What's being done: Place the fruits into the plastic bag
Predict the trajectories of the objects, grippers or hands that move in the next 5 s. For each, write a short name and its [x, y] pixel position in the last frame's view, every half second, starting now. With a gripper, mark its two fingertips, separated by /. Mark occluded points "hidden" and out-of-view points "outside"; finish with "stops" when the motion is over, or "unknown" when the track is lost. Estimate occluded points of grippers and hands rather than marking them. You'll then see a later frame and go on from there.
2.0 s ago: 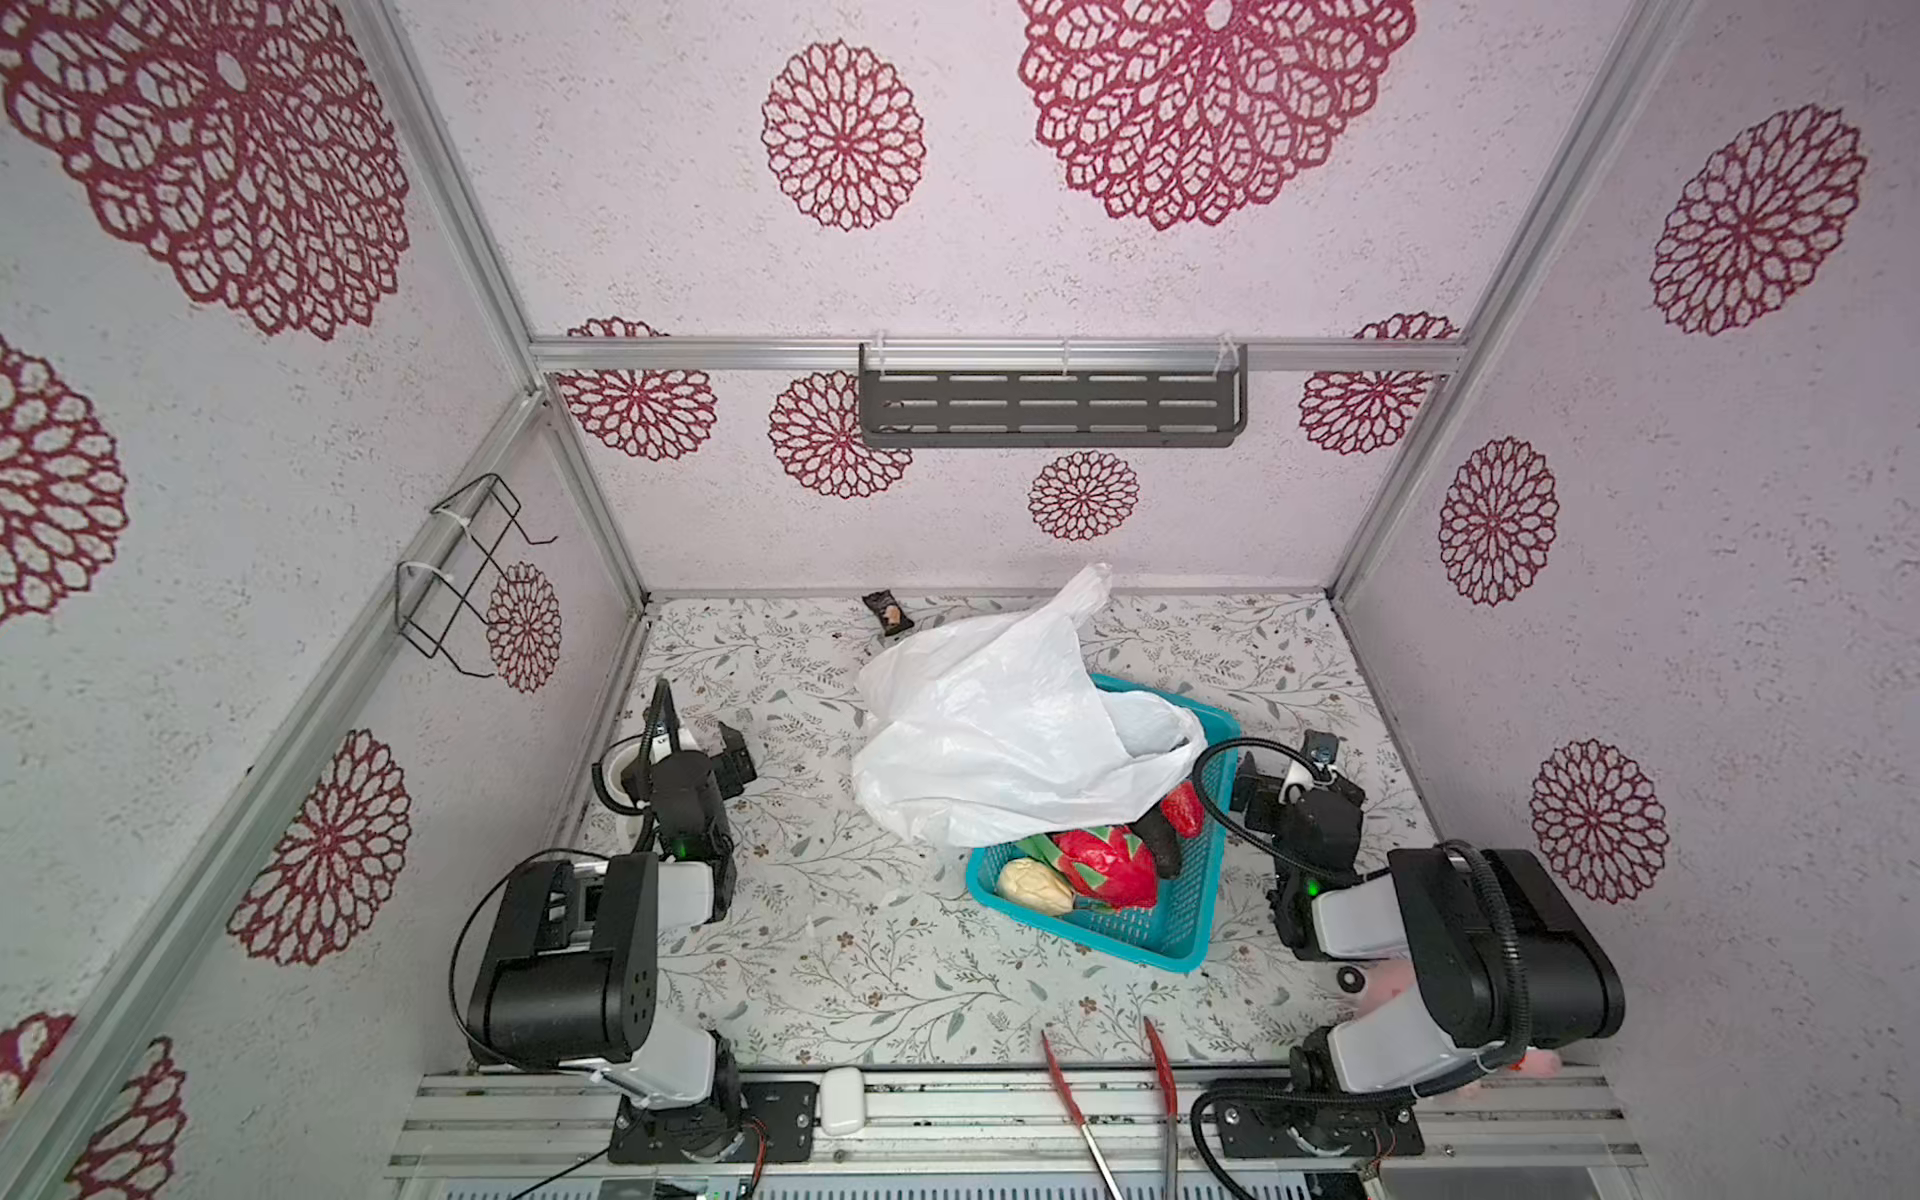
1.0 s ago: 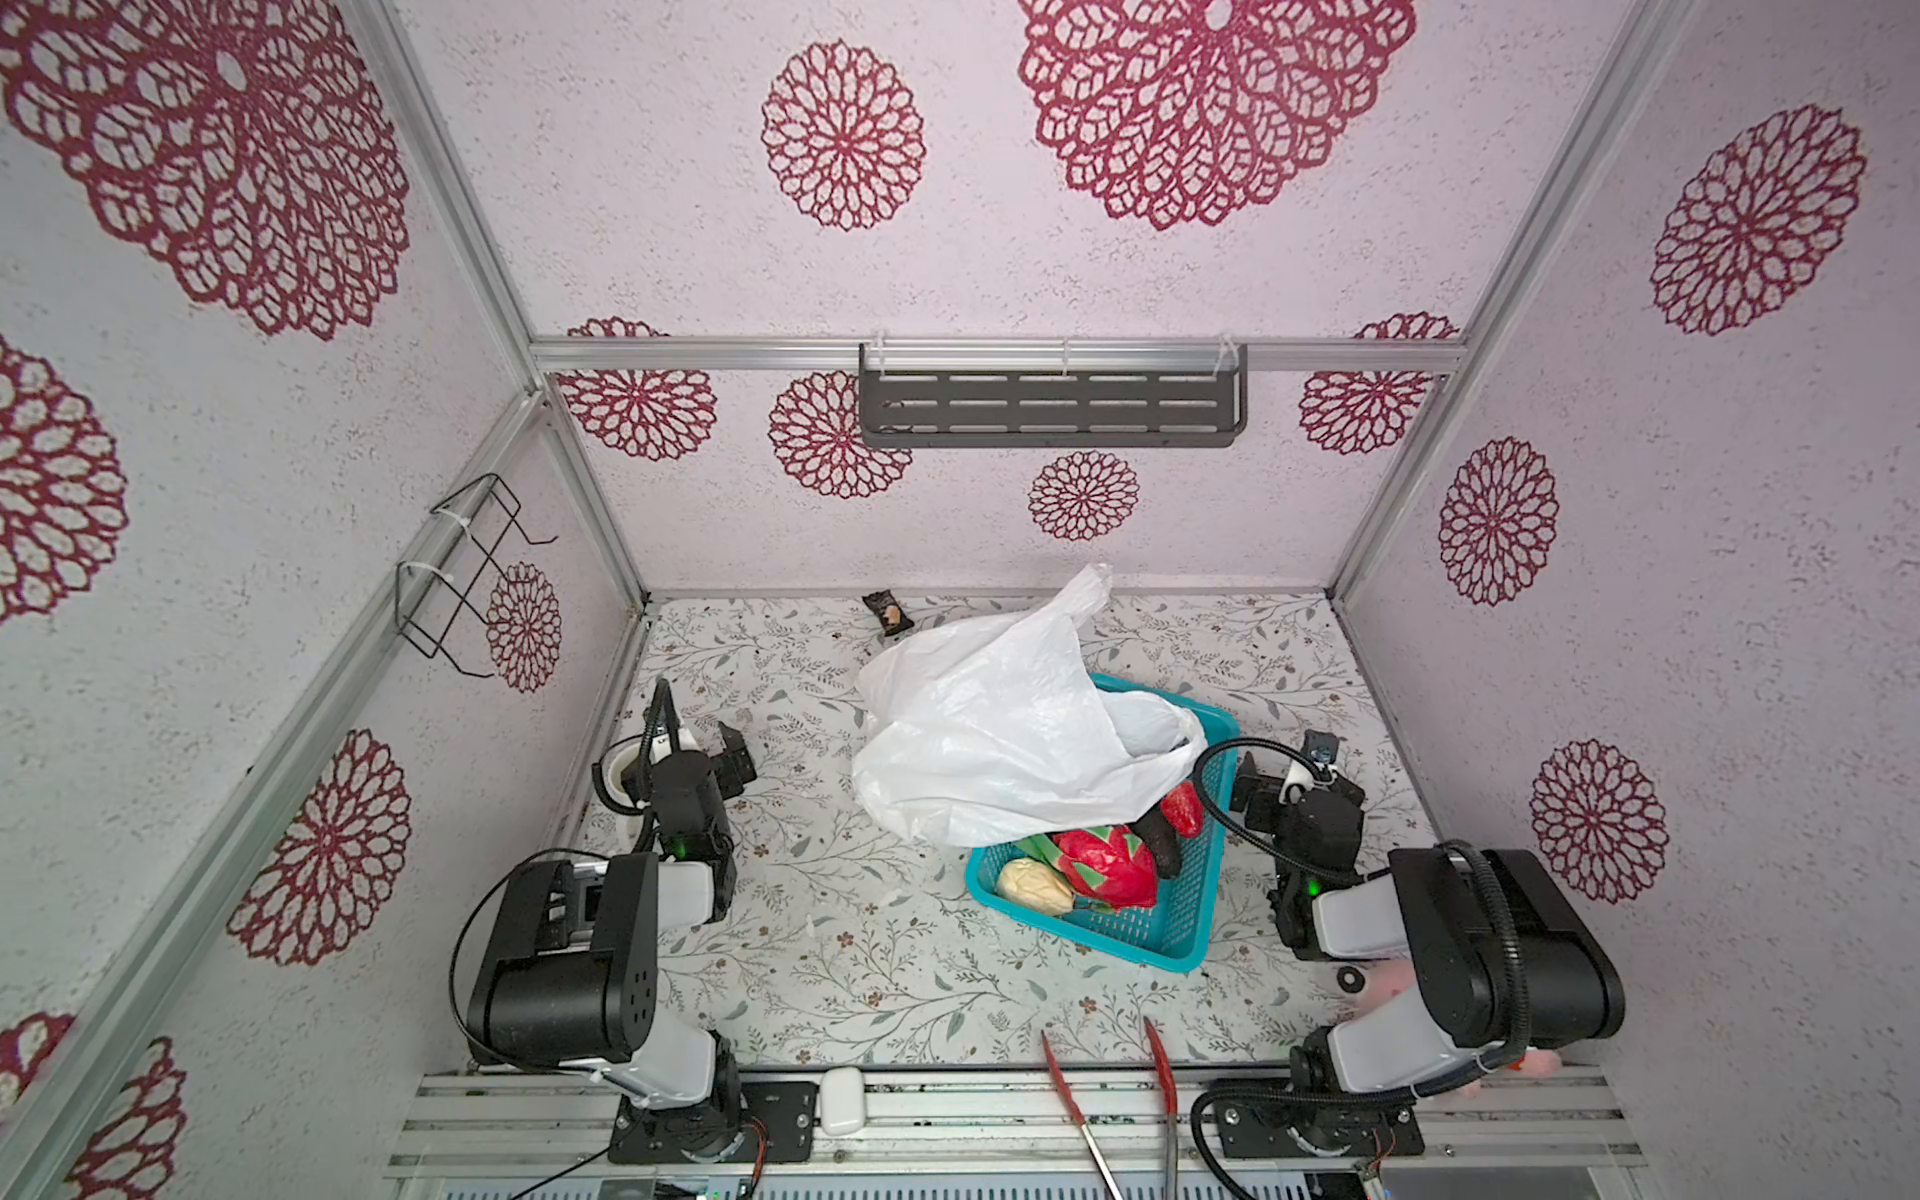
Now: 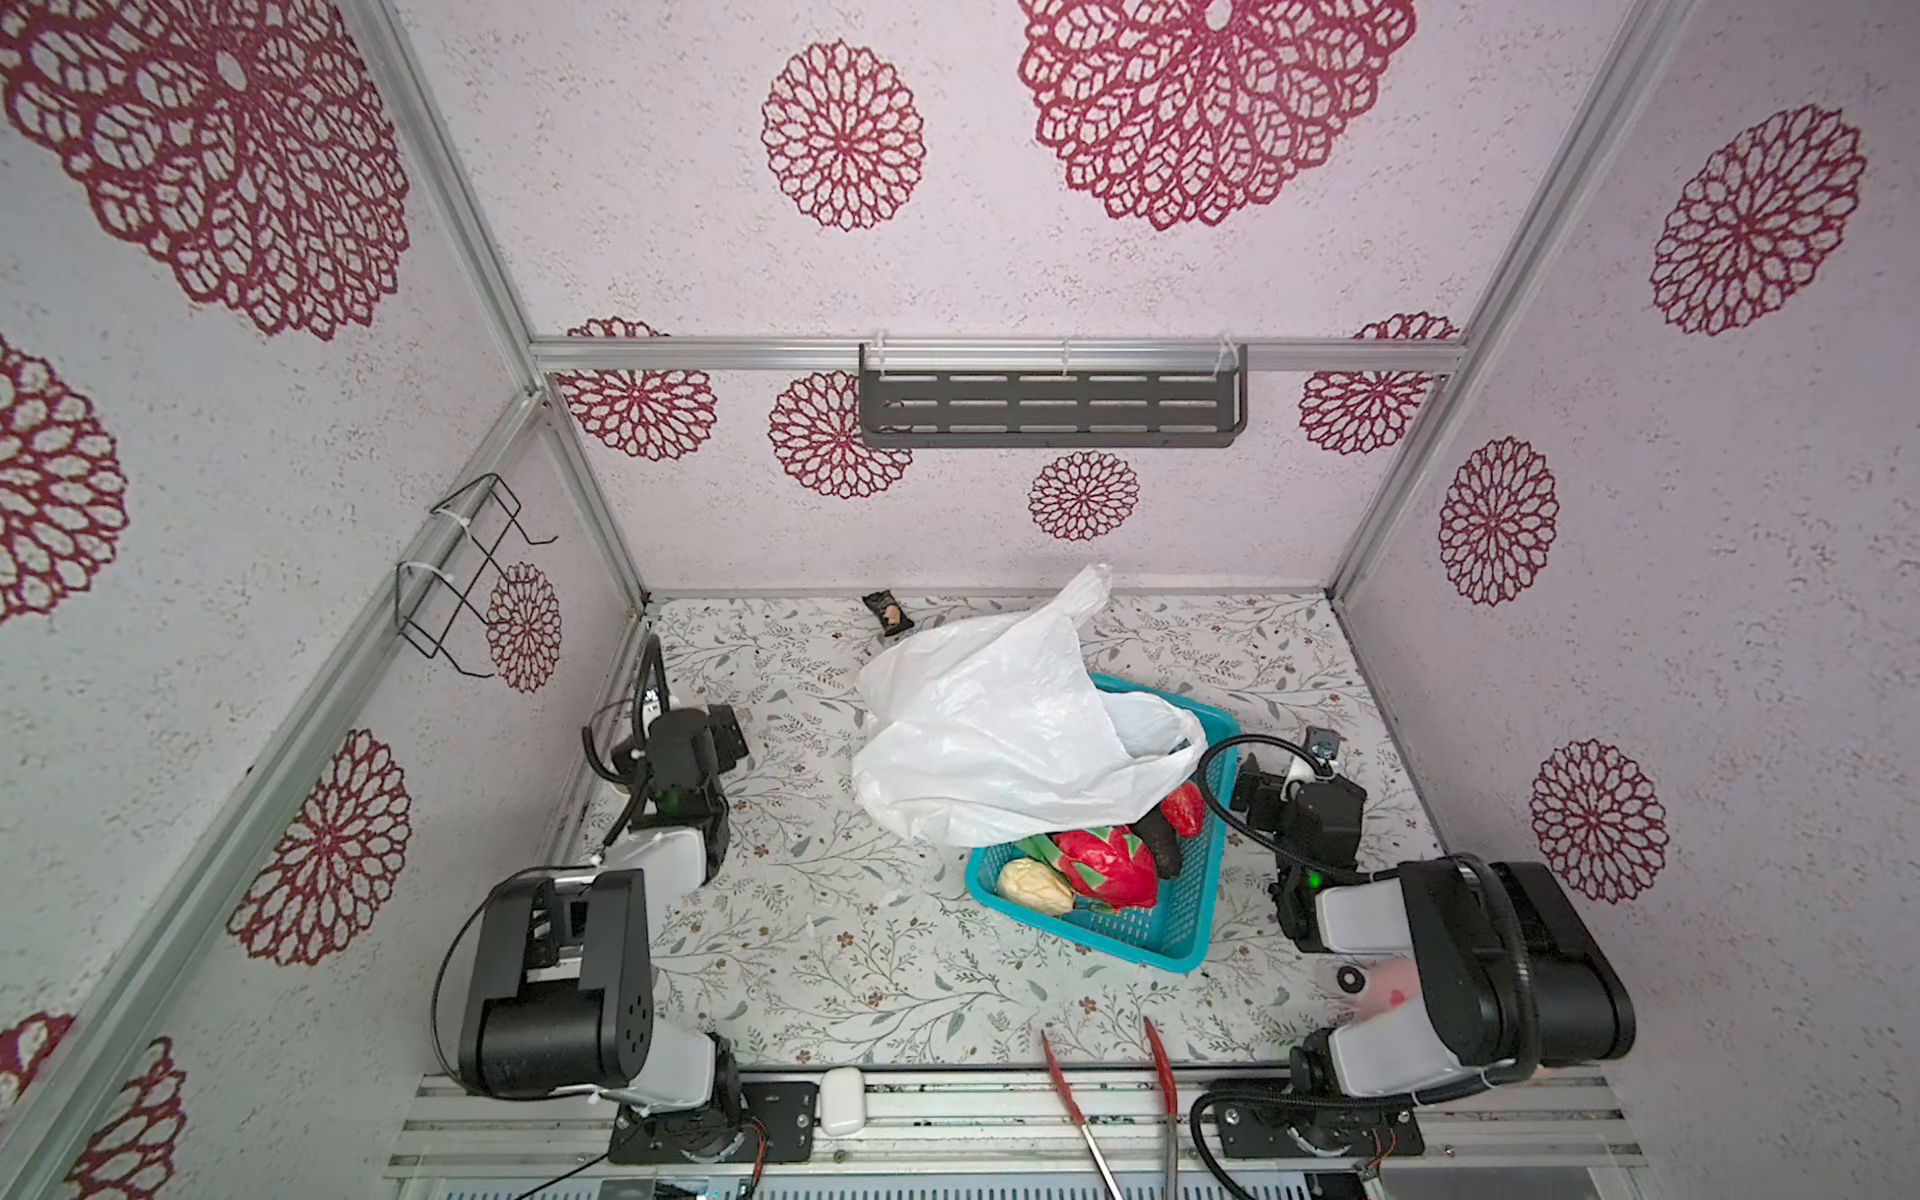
robot's left gripper: [634, 739]/[707, 711] [756, 657]/[833, 627] [945, 603]/[1020, 583] [938, 651]/[1008, 625] [943, 652]/[1008, 626] [974, 658]/[1037, 636] [1000, 683]/[1070, 661] [1009, 691]/[1071, 674] [1039, 686]/[1041, 685] [1014, 652]/[1016, 651] [1010, 635]/[1011, 634]
robot's right gripper: [1252, 758]/[1328, 773] [1260, 672]/[1325, 704] [1175, 678]/[1236, 695] [1101, 670]/[1153, 664] [1083, 721]/[1124, 723] [1072, 730]/[1093, 731] [1043, 722]/[1047, 721] [1026, 709]/[1028, 708] [1021, 707]/[1022, 707] [1075, 644]/[1110, 640] [1163, 620]/[1202, 631]

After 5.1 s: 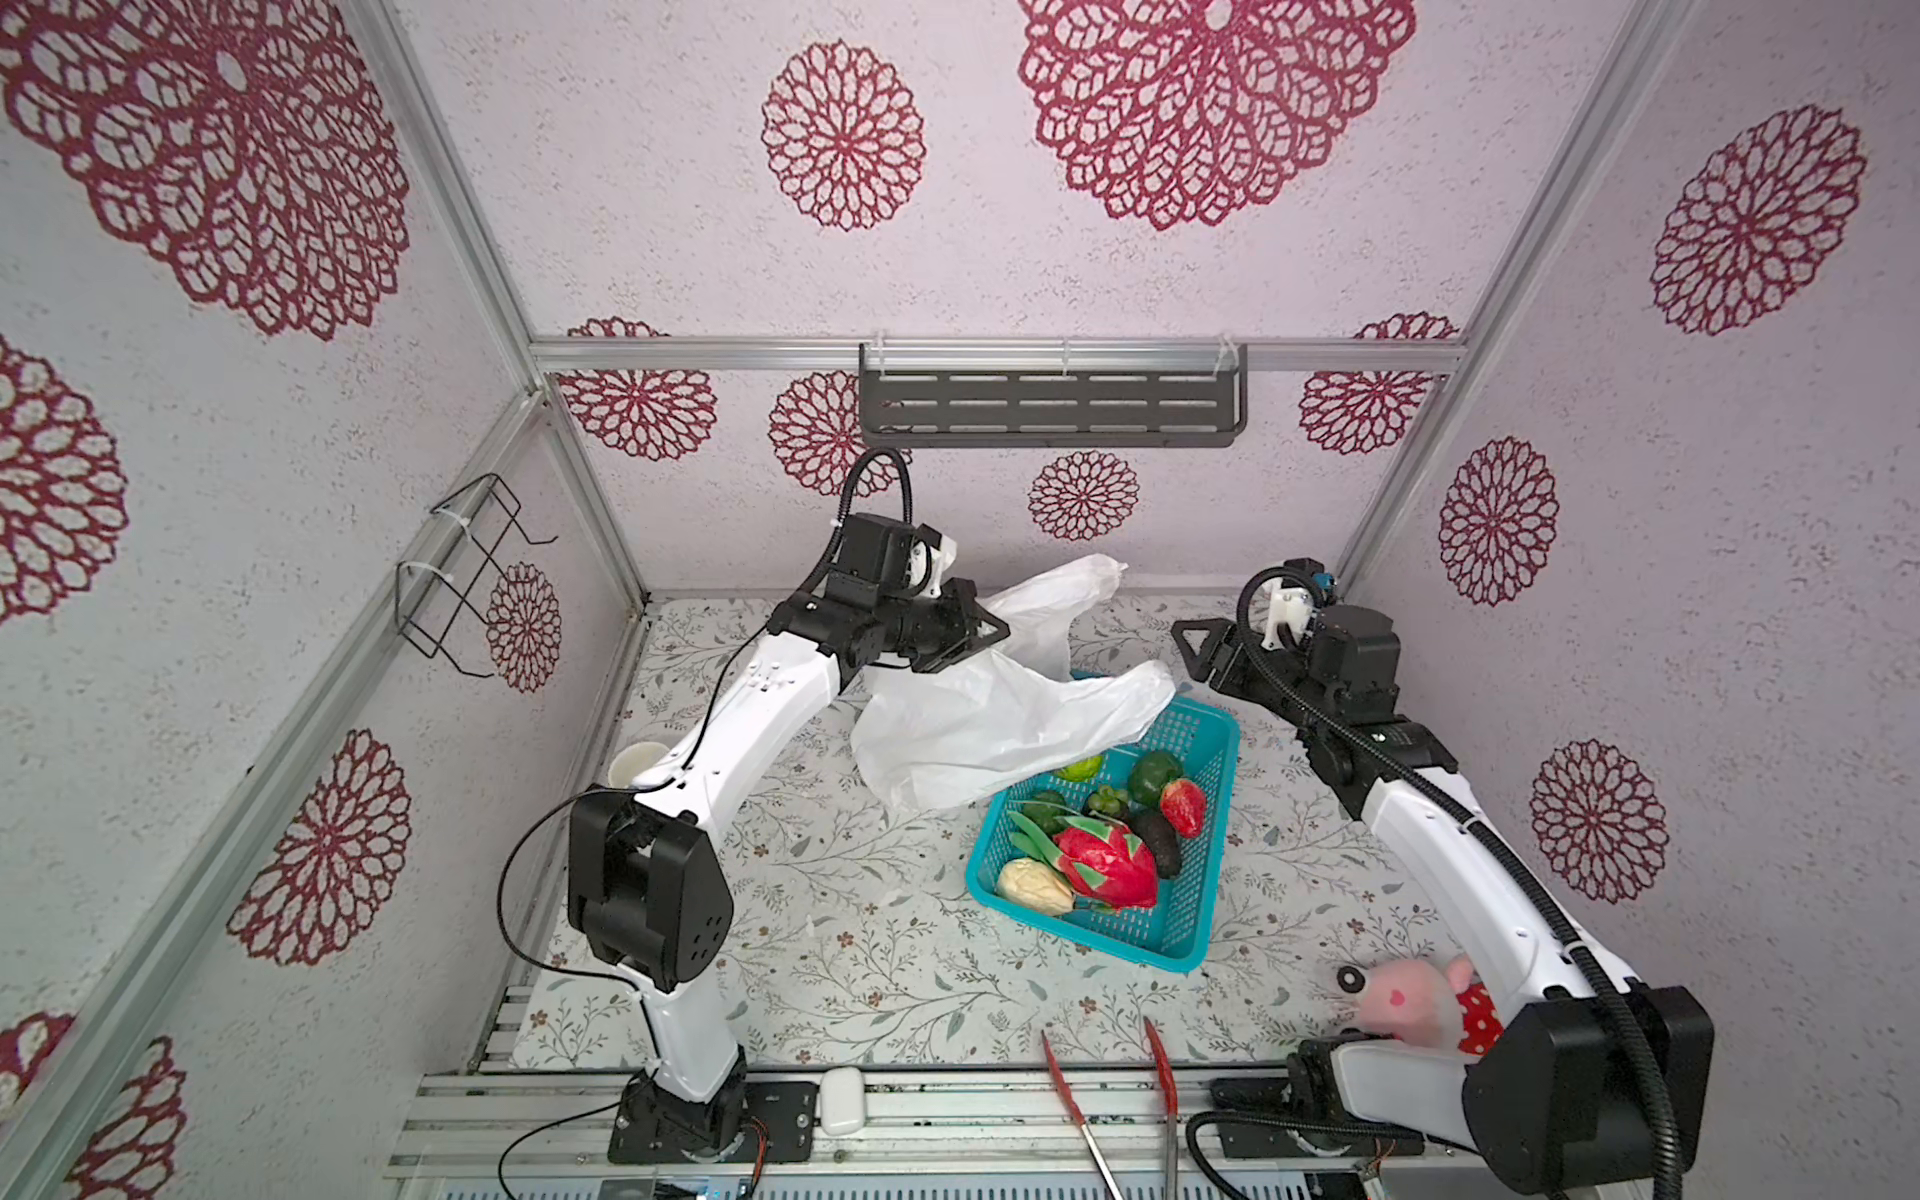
white plastic bag: [999, 696] [1020, 675] [1010, 684] [994, 690] [983, 699] [974, 699] [953, 694] [939, 690] [930, 693] stops
red dragon fruit: [1095, 858] [1095, 858] [1095, 858] [1095, 858] [1095, 858] [1095, 858] [1095, 858] [1095, 858] [1092, 855] [1083, 843] [1082, 818]
robot's left gripper: [1006, 632]/[1007, 631] [1005, 616]/[1006, 615] [976, 623]/[977, 622] [966, 611]/[968, 611] [963, 612]/[964, 611] [953, 608]/[955, 608] [919, 596]/[920, 595] [924, 587]/[926, 586] [913, 592]/[915, 591] stops
robot's right gripper: [1175, 627]/[1213, 640] [1141, 645]/[1175, 654] [1172, 677]/[1213, 692] [1080, 806]/[1143, 795] [1068, 859]/[1130, 834] [1064, 862]/[1126, 829] [1068, 868]/[1128, 832] [1066, 869]/[1125, 831] [1067, 868]/[1126, 829] [1058, 854]/[1115, 821] [1064, 812]/[1119, 790]

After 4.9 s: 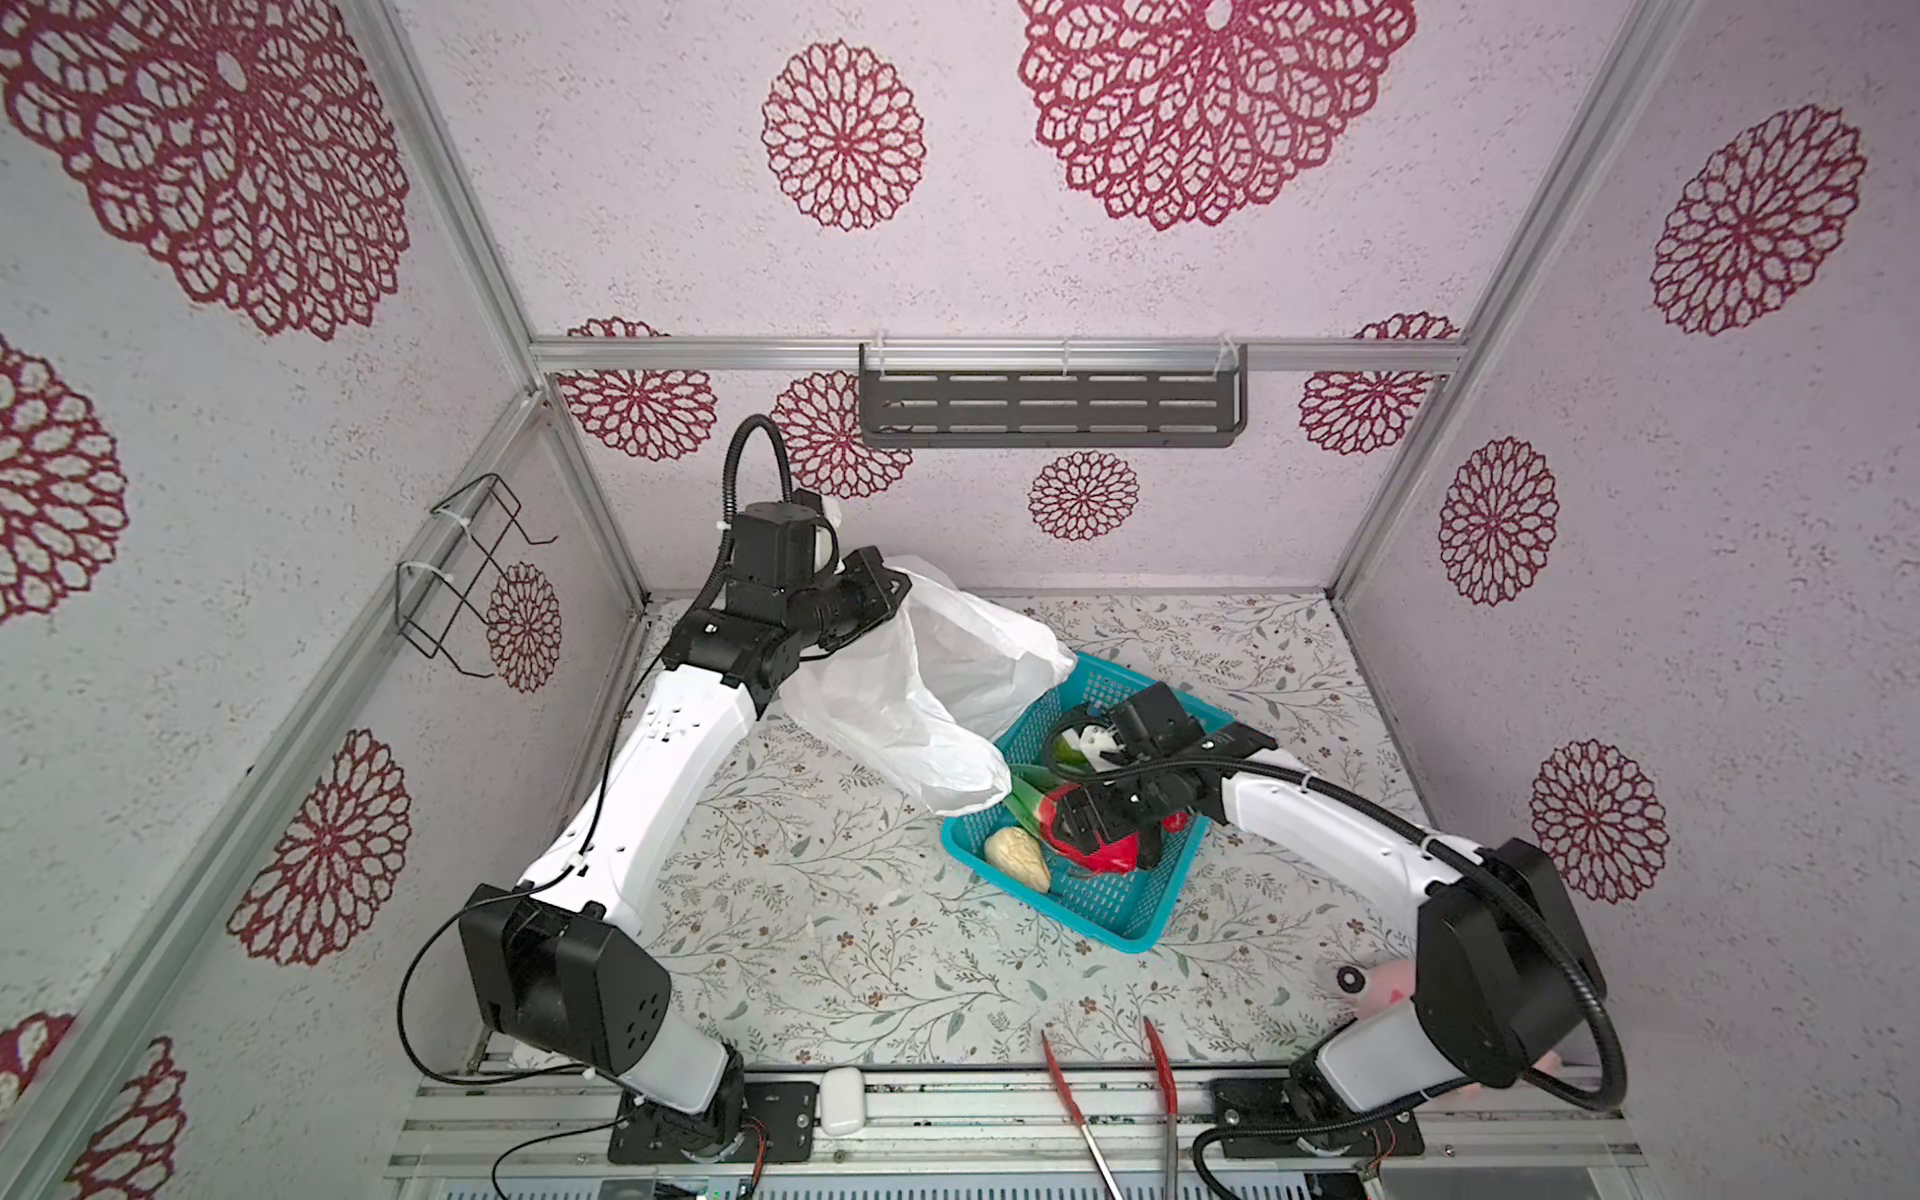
white plastic bag: [924, 681] [930, 681] [936, 684] [930, 684] [933, 684] [942, 681] [931, 690] [945, 689] [957, 700] [971, 686] [1001, 671]
red dragon fruit: [1080, 822] [1092, 801] [1071, 828] [1065, 825] [1080, 810] [1092, 798] [1047, 729] [1022, 671] hidden [1008, 669] [1046, 657]
robot's left gripper: [907, 584]/[909, 582] [910, 584]/[912, 583] [906, 587]/[908, 586] [904, 588]/[906, 587] [903, 589]/[905, 587] [909, 590]/[910, 589] [918, 600]/[920, 599] [933, 616]/[934, 615] [966, 612]/[968, 611] [979, 612]/[981, 611] [958, 622]/[959, 621]
robot's right gripper: [1057, 830]/[1113, 804] [1067, 804]/[1122, 787] [1048, 834]/[1103, 814] [1036, 835]/[1095, 810] [1054, 819]/[1113, 797] [1067, 806]/[1118, 788] [1025, 735]/[1071, 716] [1013, 687]/[1065, 665] [969, 706]/[1019, 683] [978, 688]/[1036, 672] [1030, 654]/[1094, 648]

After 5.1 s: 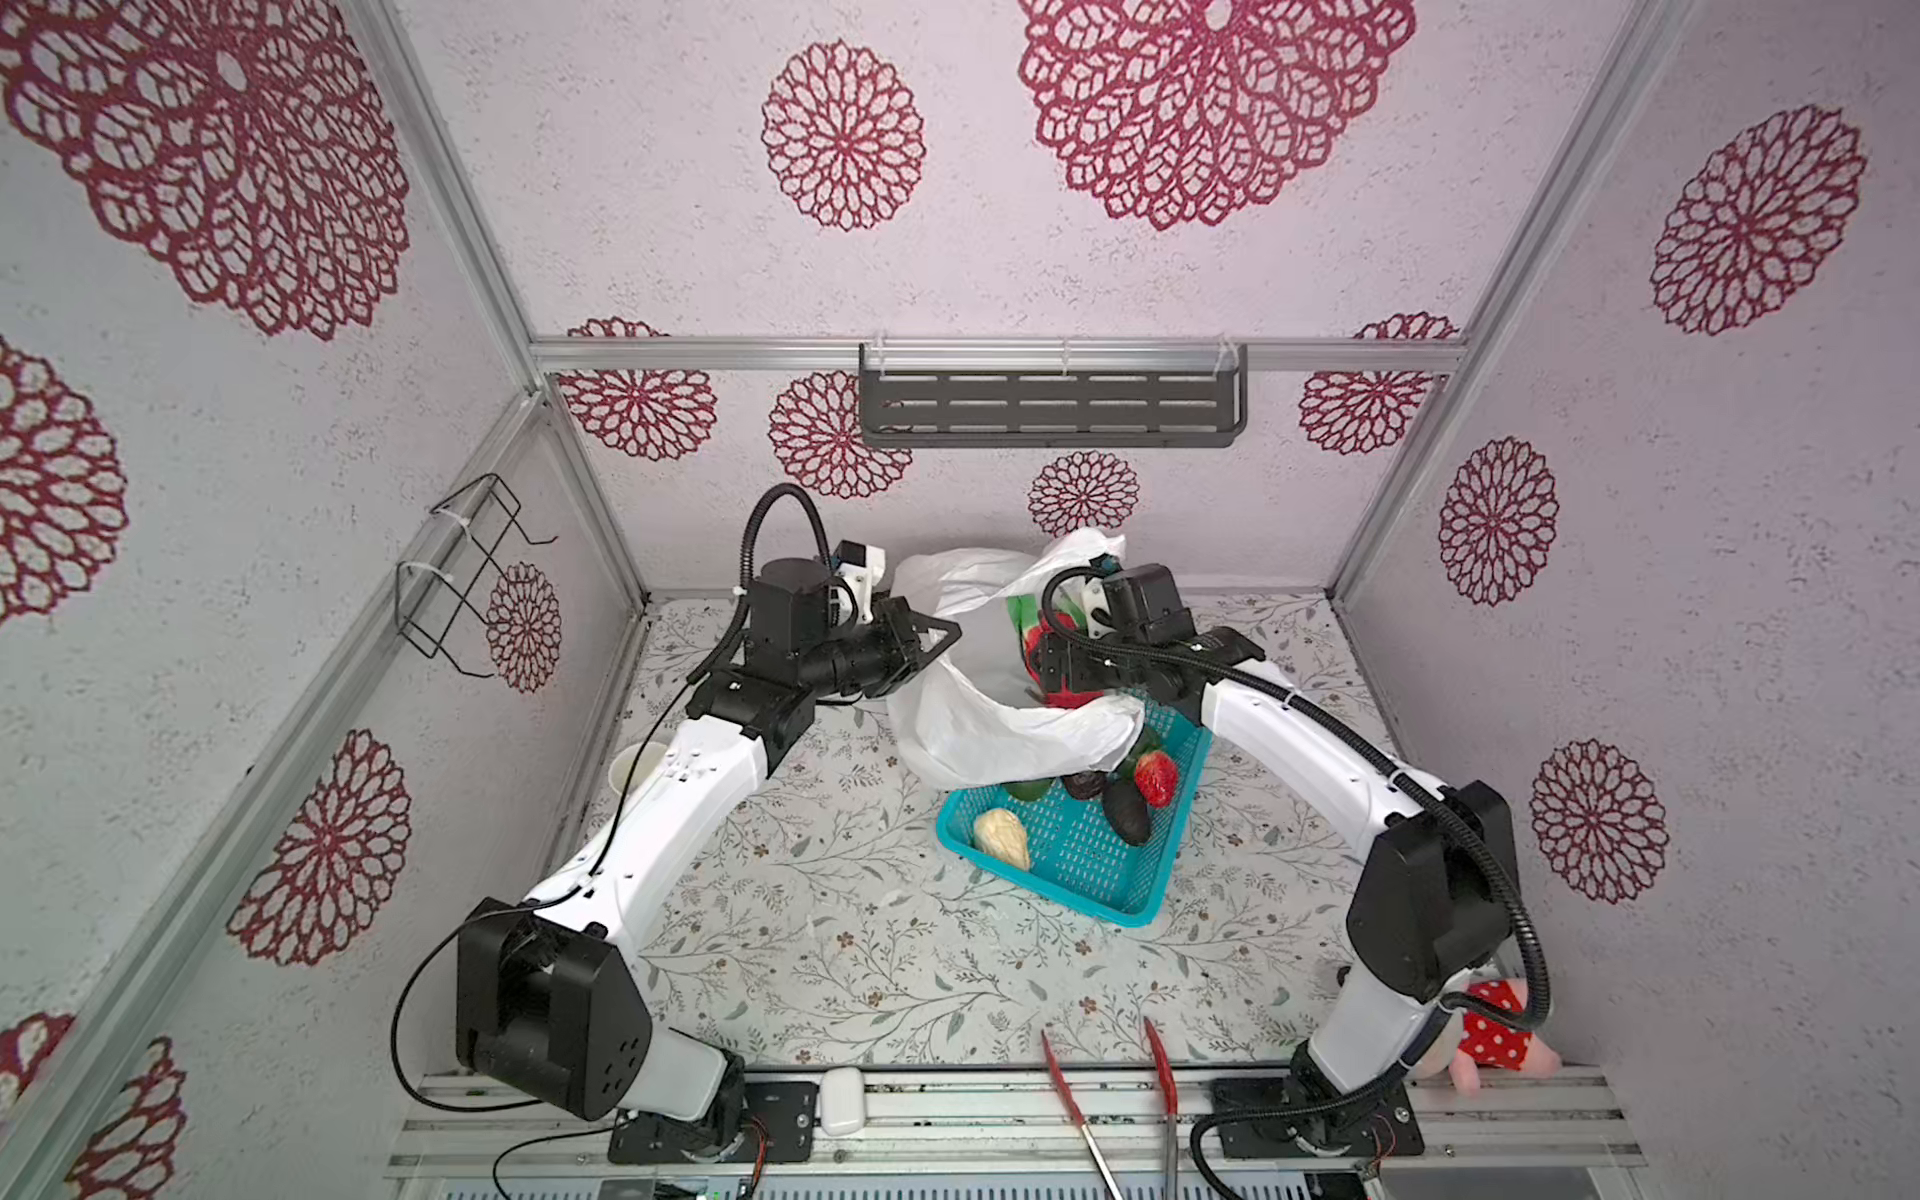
white plastic bag: [1008, 669] [991, 682] [964, 694] [942, 703] [946, 707] [962, 710] [961, 713] [948, 716] [936, 719] stops
teal plastic basket: [1083, 783] [1083, 783] [1083, 783] [1083, 783] [1110, 787] [1155, 793] [1175, 796] stops
red dragon fruit: [1056, 654] [1005, 669] [970, 680] [942, 686] hidden hidden hidden hidden hidden hidden hidden
pale yellow pear: [1002, 840] [1002, 840] [1002, 840] [1002, 840] [1030, 844] [1076, 850] [1096, 853] stops
red strawberry: [1155, 777] [1155, 777] [1155, 777] [1155, 777] [1180, 782] [1222, 791] hidden hidden hidden hidden [1251, 795]
dark avocado: [1125, 810] [1125, 810] [1125, 810] [1125, 810] [1151, 814] [1195, 820] hidden hidden hidden hidden [1221, 825]
dark mangosteen: [1083, 777] [1083, 777] [1083, 777] [1083, 777] [1107, 781] [1148, 787] [1166, 789] stops
green lime: [1029, 777] hidden [1029, 777] [1029, 777] [1056, 781] [1101, 787] [1120, 789] stops
dark green round fruit: [1134, 747] [1134, 747] [1134, 747] [1134, 747] hidden hidden hidden hidden hidden hidden [1224, 765]
robot's left gripper: [958, 632]/[959, 632] [959, 656]/[960, 655] [946, 672]/[947, 670] [911, 667]/[912, 665] [906, 676]/[907, 675] [904, 646]/[905, 645] [909, 661]/[910, 660] [914, 677]/[915, 675] [915, 682]/[916, 681] [908, 699]/[909, 698] [902, 703]/[903, 701]
robot's right gripper: [1031, 659]/[1095, 652] [964, 671]/[1020, 660] [925, 694]/[980, 685] [915, 704]/[970, 694] [897, 730]/[947, 721] [952, 744]/[1011, 729] [982, 738]/[1042, 715] [939, 721]/[994, 702] [927, 753]/[983, 738] [937, 722]/[991, 702] [1006, 731]/[1059, 724]

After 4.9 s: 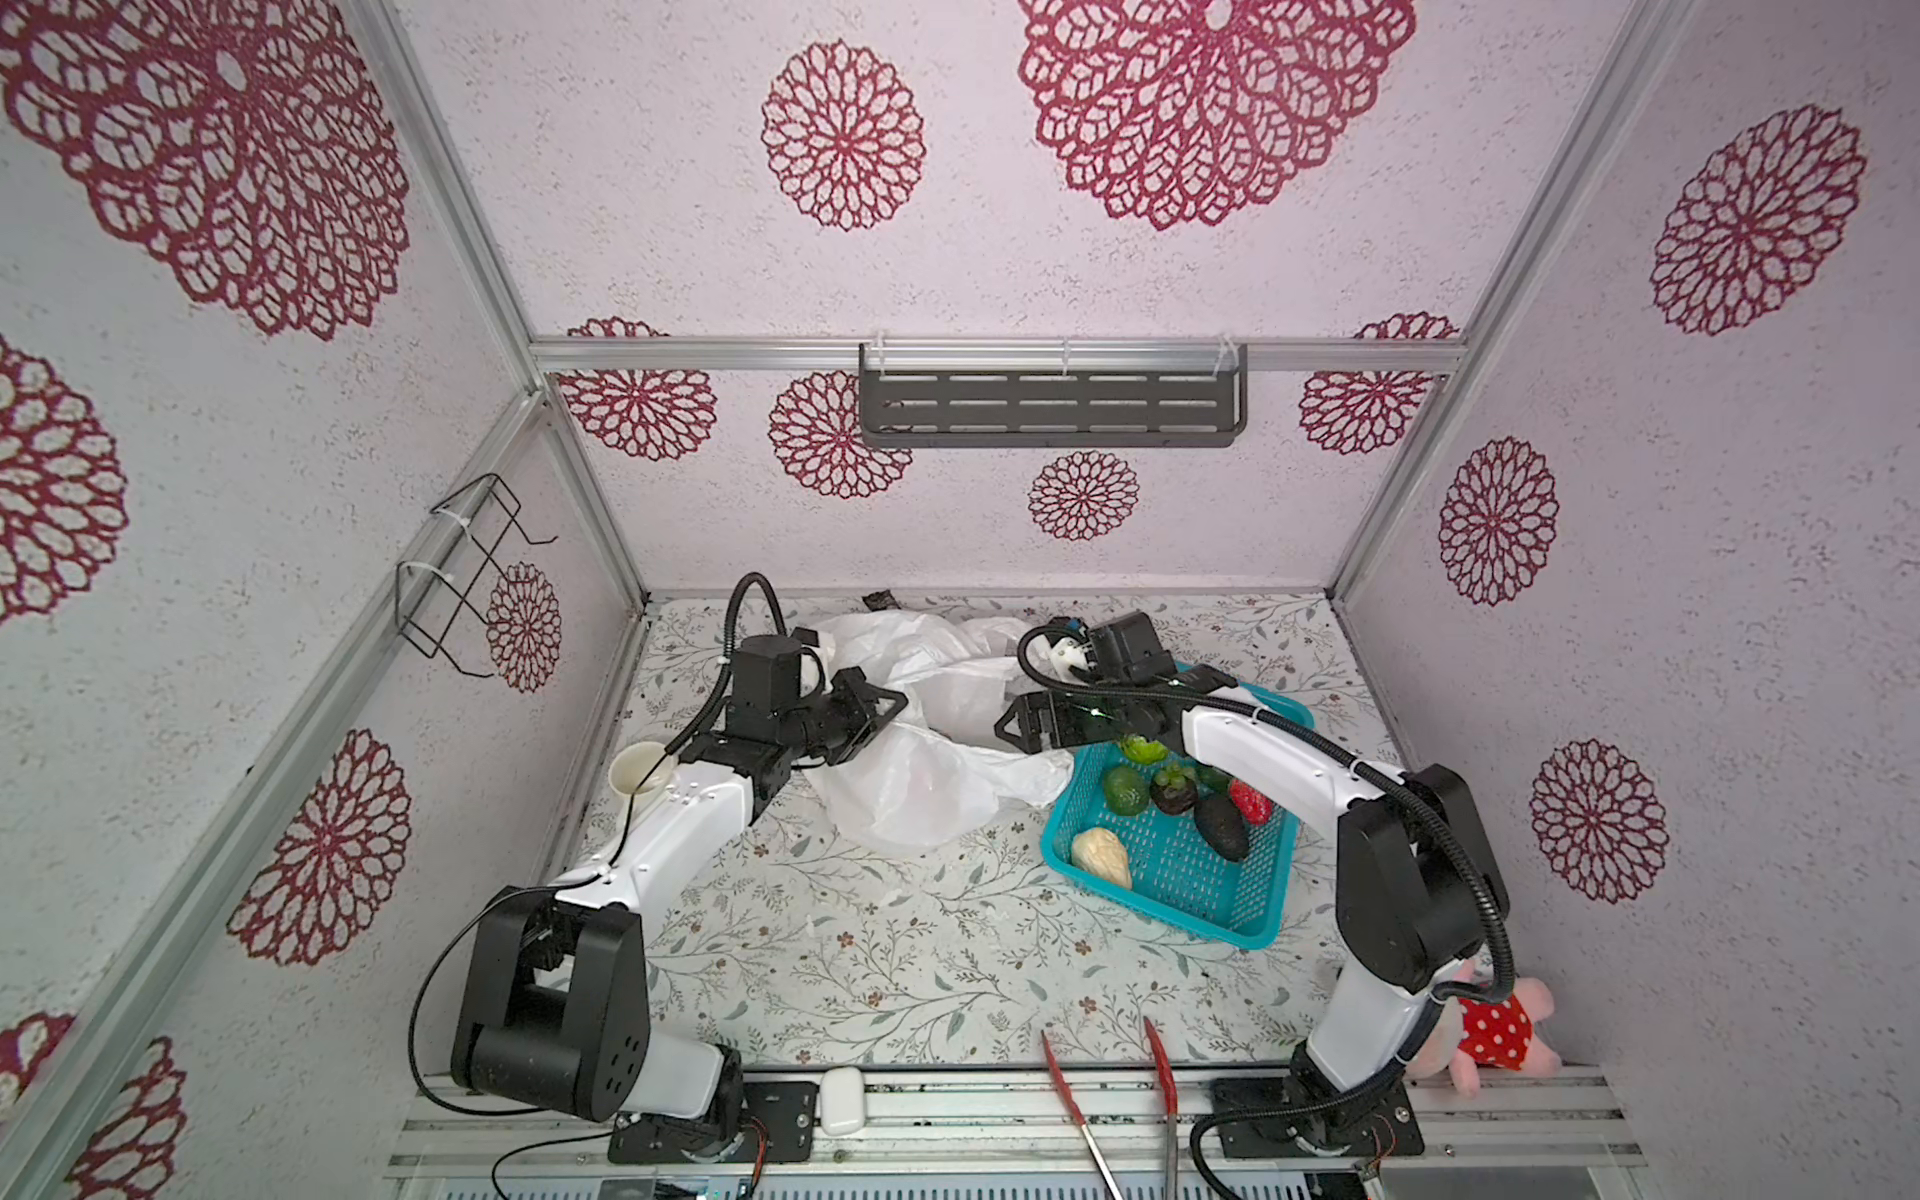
white plastic bag: [933, 726] [930, 726] [926, 726] [924, 726] [947, 687] [968, 677] [977, 687] [985, 697] stops
robot's left gripper: [903, 702]/[904, 700] [897, 700]/[898, 699] [896, 694]/[897, 693] [895, 694]/[896, 693] [890, 675]/[891, 673] [879, 647]/[880, 646] [915, 666]/[916, 664] stops
robot's right gripper: [996, 731]/[1049, 723] [989, 721]/[1041, 715] [982, 737]/[1034, 731] [981, 750]/[983, 750] [980, 658]/[981, 658] [997, 650]/[1004, 650] [1041, 705]/[1093, 708] [1127, 710]/[1188, 714] [1091, 846]/[1144, 846] [1077, 866]/[1127, 862] [1101, 833]/[1141, 829]

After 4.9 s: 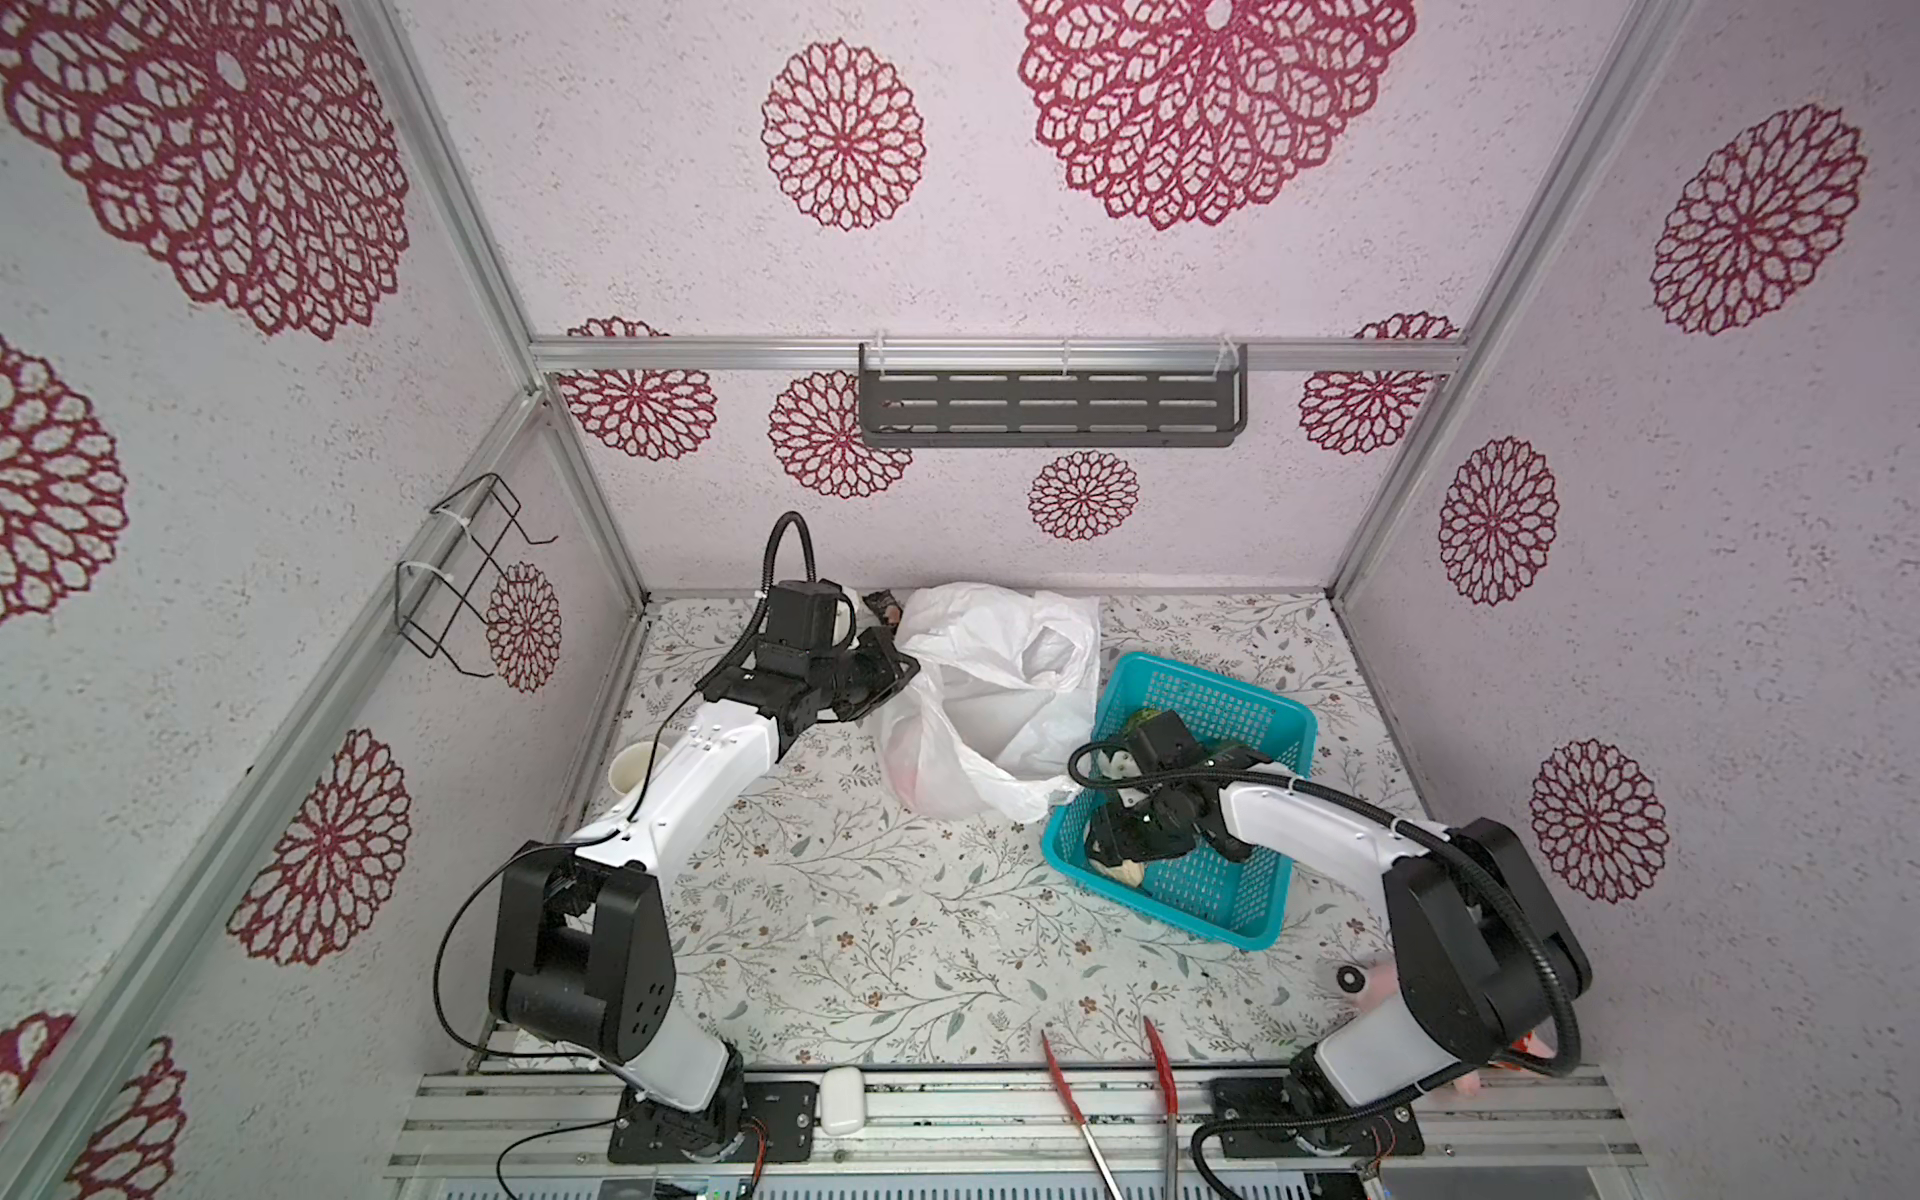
pale yellow pear: [1116, 858] [1143, 729] [985, 735] hidden [975, 726] stops
red strawberry: hidden [1251, 795] hidden hidden [1251, 795] [1251, 795] [1251, 795] [1231, 809] stops
dark avocado: [1221, 825] [1221, 825] [1221, 825] [1221, 825] [1221, 825] [1221, 825] [1221, 825] [1199, 838] [1185, 846] stops
robot's right gripper: [1090, 852]/[1130, 847] [1116, 727]/[1158, 724] [956, 739]/[988, 725] [953, 729]/[987, 719] [956, 736]/[1009, 720] [1007, 692]/[1067, 680] [1205, 700]/[1279, 720] [1197, 762]/[1265, 780] [1169, 772]/[1225, 794] [1168, 757]/[1225, 781] [1135, 778]/[1188, 793]

